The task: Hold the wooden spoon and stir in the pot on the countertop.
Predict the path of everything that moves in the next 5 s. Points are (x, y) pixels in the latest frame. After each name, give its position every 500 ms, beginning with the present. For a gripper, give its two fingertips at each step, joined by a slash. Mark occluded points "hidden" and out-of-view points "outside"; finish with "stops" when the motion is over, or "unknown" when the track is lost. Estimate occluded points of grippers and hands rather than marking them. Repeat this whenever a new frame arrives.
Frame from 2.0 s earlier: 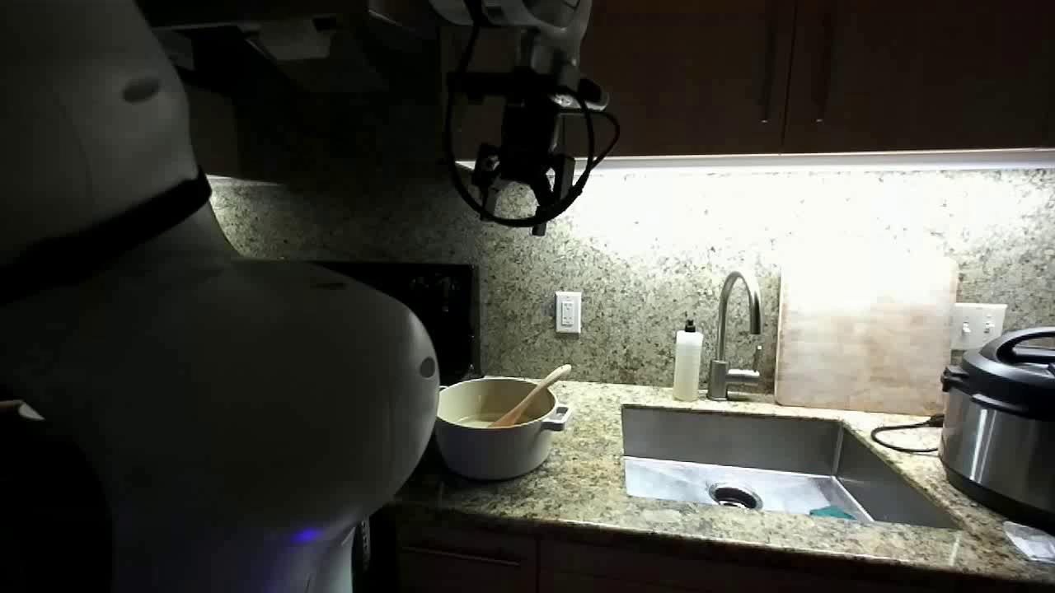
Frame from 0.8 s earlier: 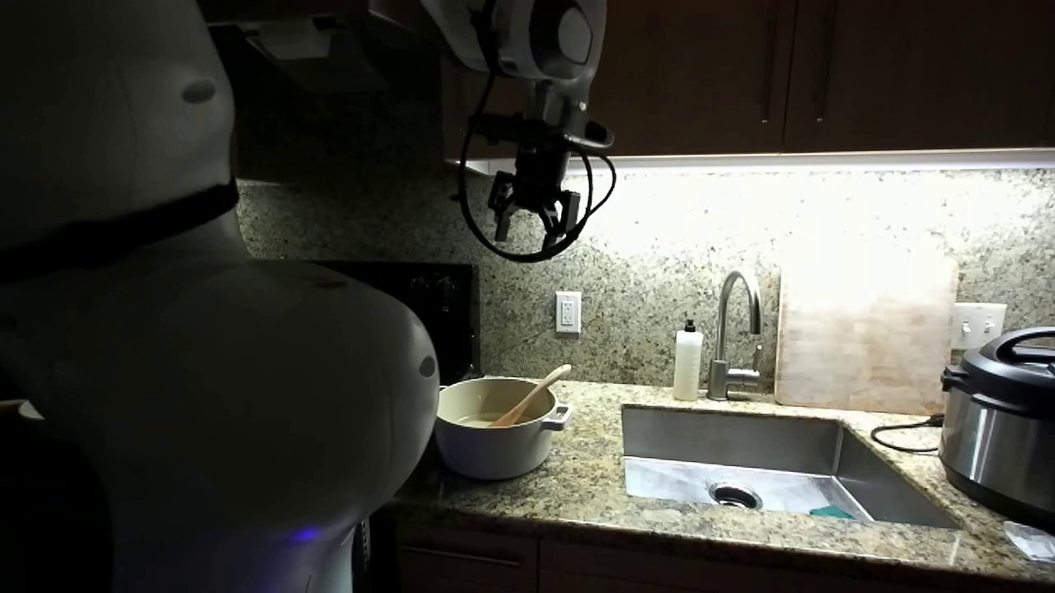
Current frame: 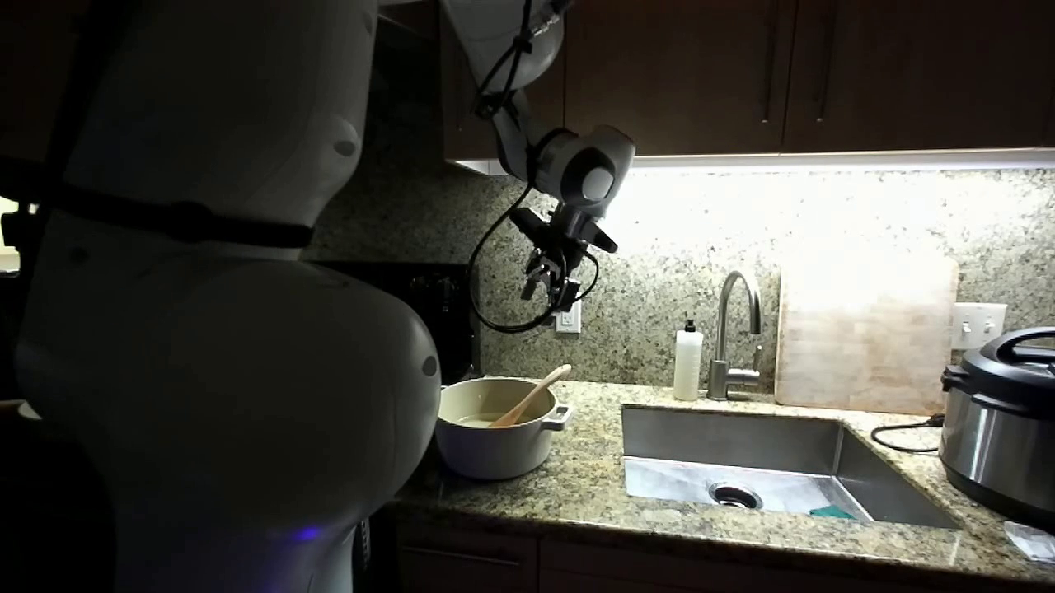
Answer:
gripper: (544, 326)/(525, 303) (543, 329)/(522, 307) (551, 359)/(523, 341) (551, 375)/(524, 357) (547, 383)/(531, 360) (546, 378)/(535, 357) (556, 380)/(543, 364) (558, 382)/(542, 368) (557, 387)/(542, 374) (551, 386)/(544, 380) (551, 386)/(546, 382)

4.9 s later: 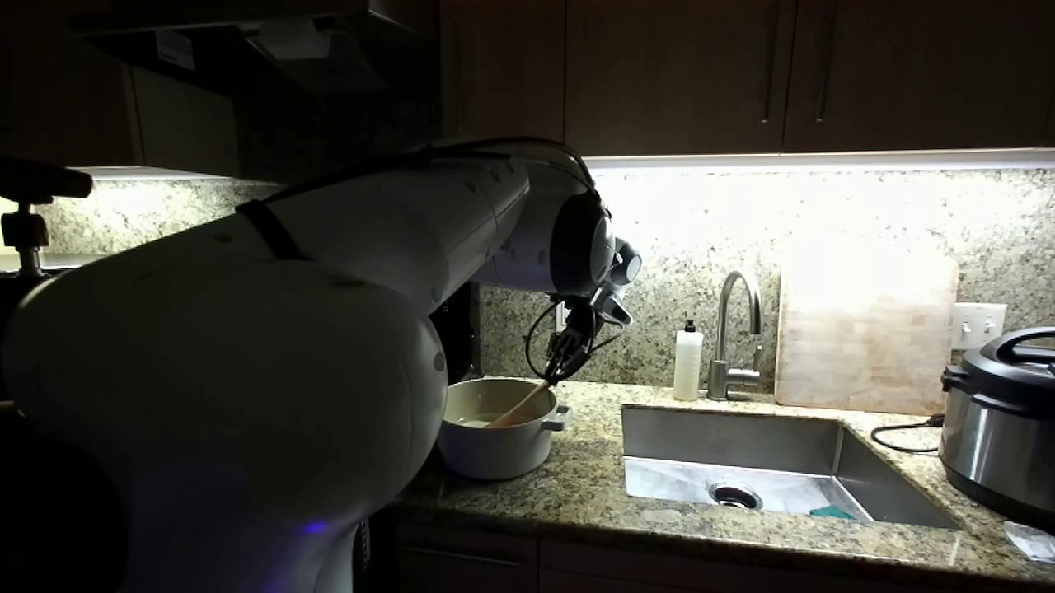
wooden spoon: (521, 407) (521, 407) (521, 407) (520, 407) (518, 407) (513, 405) (509, 399) (512, 387) (515, 378) (517, 374) (518, 370)
white pot with handles: (496, 427) (496, 427) (496, 427) (496, 427) (496, 427) (496, 427) (496, 423) (496, 411) (496, 402) stops
gripper: (551, 386)/(546, 382) (556, 387)/(543, 378) (561, 389)/(543, 375) (554, 388)/(544, 381) (553, 388)/(547, 384) (549, 383)/(544, 379) (546, 373)/(541, 369) (549, 358)/(545, 353) (558, 354)/(556, 349) (569, 345)/(568, 340) (570, 343)/(569, 338)

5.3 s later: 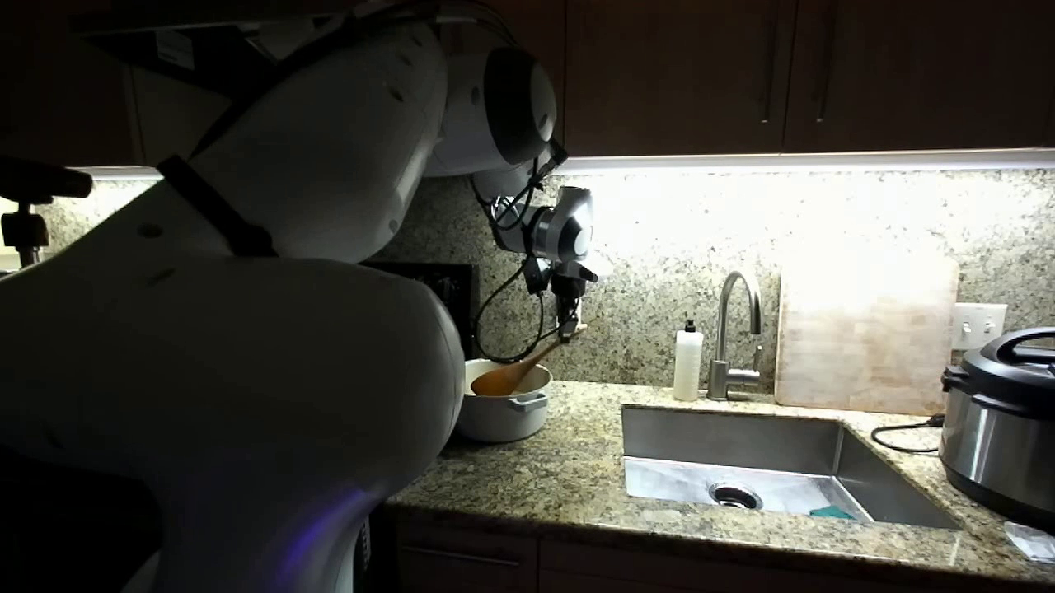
gripper: (564, 345)/(562, 339) (548, 359)/(547, 354) (541, 360)/(539, 354) (538, 354)/(535, 348) (537, 352)/(534, 346) (540, 347)/(537, 341) (551, 338)/(548, 332) (559, 346)/(557, 341) (556, 350)/(553, 344) (546, 352)/(543, 346) (556, 343)/(553, 337)

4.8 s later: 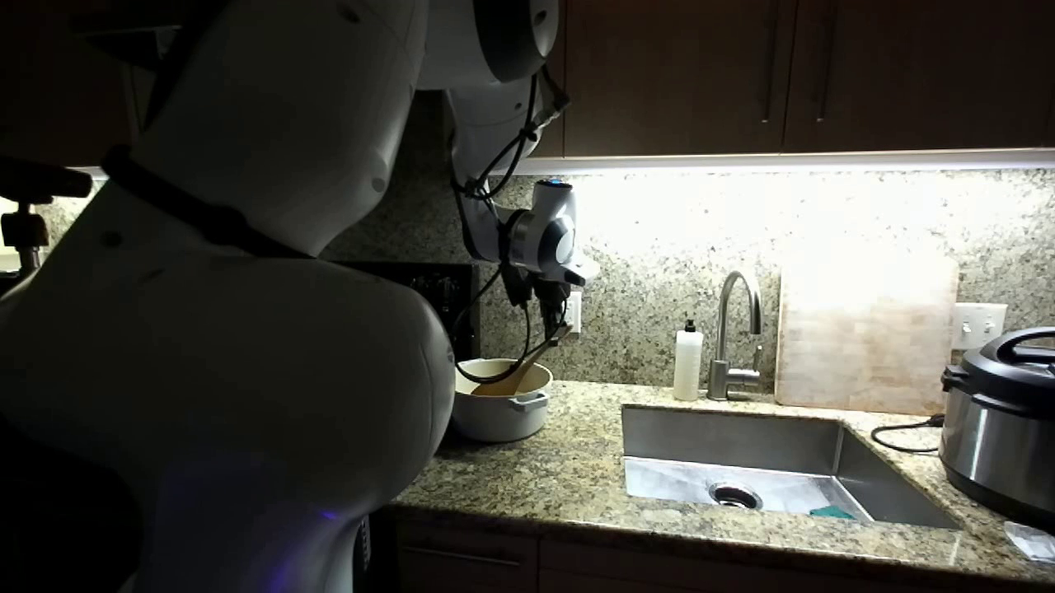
wooden spoon: (516, 372) (527, 369) (537, 366) (530, 368) (523, 369) (517, 368) (527, 364) (539, 365) (536, 368) (525, 375) (527, 372)
gripper: (551, 347)/(549, 341) (560, 342)/(558, 336) (572, 343)/(570, 337) (571, 350)/(568, 344) (554, 350)/(551, 345) (552, 341)/(549, 336) (563, 337)/(560, 332) (579, 339)/(576, 334) (581, 349)/(578, 343) (563, 352)/(560, 347) (561, 343)/(558, 339)

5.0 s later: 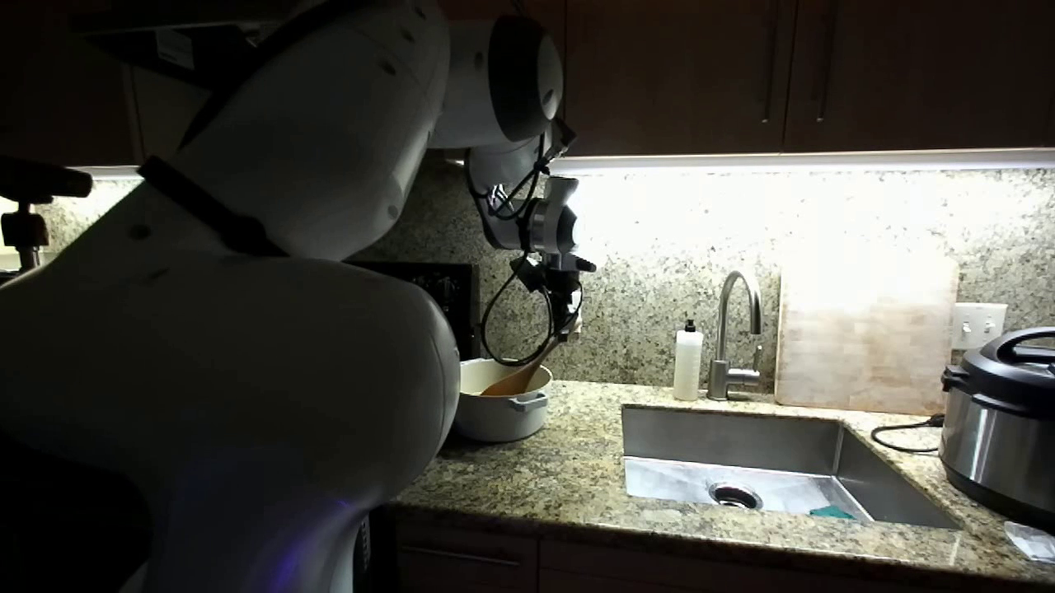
gripper: (561, 343)/(558, 339) (573, 334)/(570, 330) (582, 334)/(578, 330) (565, 349)/(562, 345) (552, 347)/(549, 344) (545, 338)/(541, 334) (550, 334)/(546, 331) (558, 335)/(555, 332) (541, 346)/(537, 343) stops

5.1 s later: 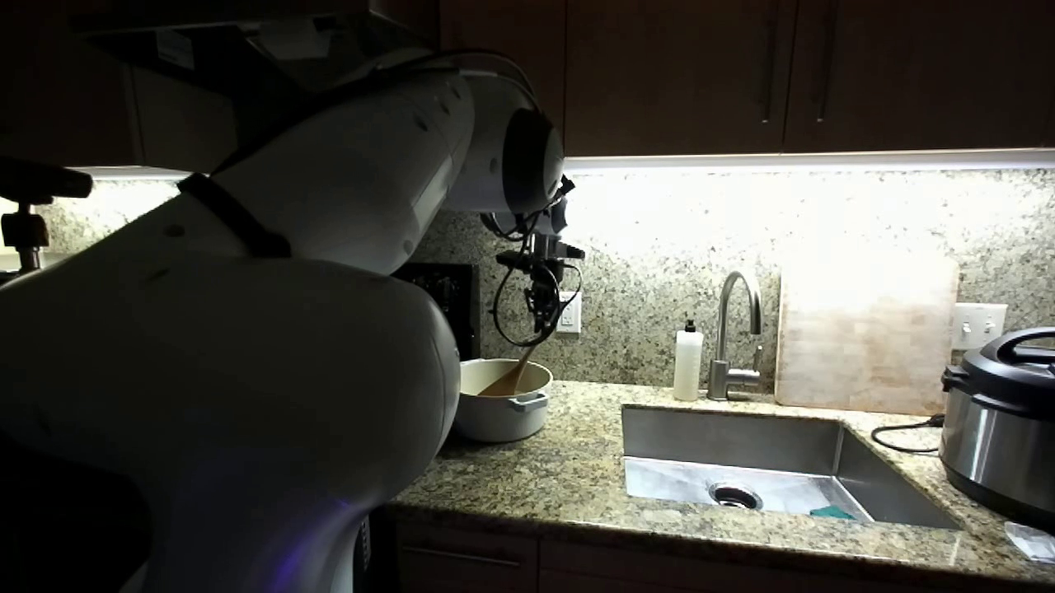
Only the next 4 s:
gripper: (545, 337)/(539, 335) (562, 330)/(557, 326) (551, 350)/(546, 346) (535, 362)/(530, 357) (538, 350)/(533, 346) (523, 364)/(508, 350) (528, 394)/(499, 368) (514, 409)/(471, 391) (521, 387)/(469, 382)

